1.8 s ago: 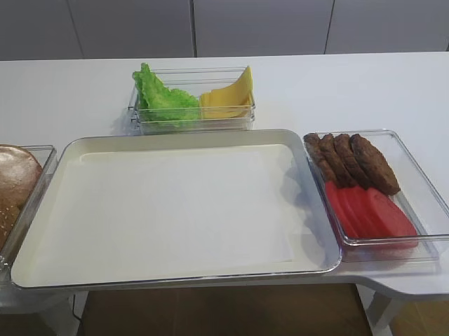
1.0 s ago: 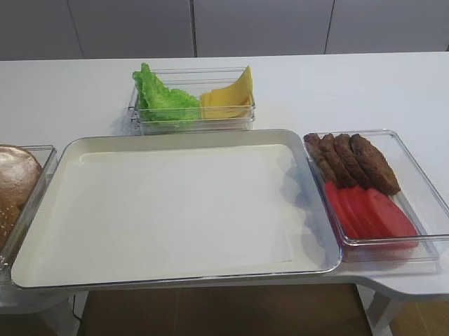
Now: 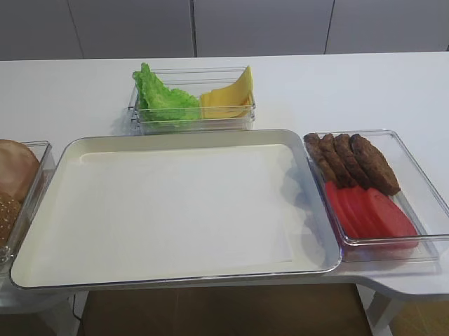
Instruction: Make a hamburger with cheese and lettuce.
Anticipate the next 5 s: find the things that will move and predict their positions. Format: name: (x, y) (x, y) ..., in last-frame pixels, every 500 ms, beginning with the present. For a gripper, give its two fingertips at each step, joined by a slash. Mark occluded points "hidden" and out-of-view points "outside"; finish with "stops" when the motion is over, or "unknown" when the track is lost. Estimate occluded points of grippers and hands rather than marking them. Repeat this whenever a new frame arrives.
bottom bun half: (6, 173) (6, 172) (7, 158) (9, 104) (31, 87) (62, 104) (92, 138) (122, 172) (131, 173) (137, 170) (137, 169)
robot's left gripper: outside outside outside outside (16, 68)/(26, 73) (82, 94)/(91, 101) (116, 122)/(125, 128) (128, 148)/(138, 153) (137, 155)/(146, 159) (144, 148)/(153, 153) (142, 141)/(151, 146)

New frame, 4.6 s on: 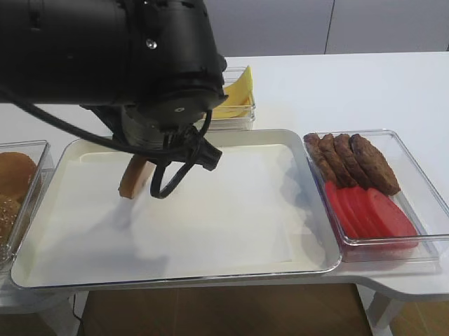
bottom bun half: (138, 169) (137, 169) (138, 170) (145, 178) (149, 181) (153, 184) (157, 185) (161, 186) (166, 187) (170, 189) (174, 191)
robot's left gripper: (143, 146)/(152, 150) (141, 142)/(150, 146) (144, 151)/(153, 156) (153, 154)/(161, 159) (154, 154)/(163, 159) (157, 158)/(166, 162) (163, 160)/(171, 164) (167, 162)/(177, 167) (173, 163)/(185, 168) (176, 168)/(191, 175) (186, 172)/(203, 179)

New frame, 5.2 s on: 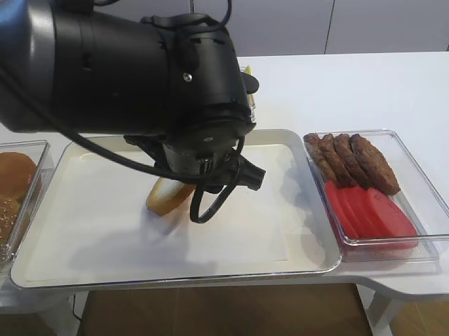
bottom bun half: (173, 192) (181, 197) stops
robot's left gripper: (186, 171)/(205, 179) (185, 171)/(206, 179) (185, 176)/(205, 187) (147, 172)/(166, 180) (87, 157)/(106, 161) outside/(8, 147) outside outside outside outside outside

